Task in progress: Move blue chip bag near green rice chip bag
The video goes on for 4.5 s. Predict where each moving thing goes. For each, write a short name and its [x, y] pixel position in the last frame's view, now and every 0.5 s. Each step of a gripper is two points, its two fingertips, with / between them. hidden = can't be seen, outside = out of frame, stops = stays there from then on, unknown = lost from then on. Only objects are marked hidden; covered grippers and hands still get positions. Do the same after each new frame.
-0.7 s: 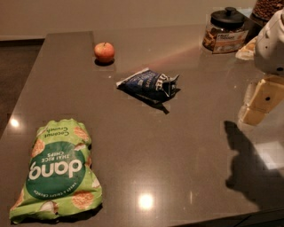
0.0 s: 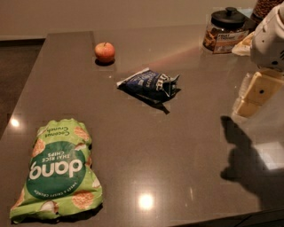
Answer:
robot gripper: [237, 121]/[233, 51] [218, 108]/[219, 46] [203, 99]/[207, 46] [190, 93]/[195, 49] [181, 94]/[185, 55] [172, 96]/[173, 59] [164, 92]/[163, 69] [160, 86]/[158, 77] [163, 81]/[160, 75] [161, 79]/[158, 72]

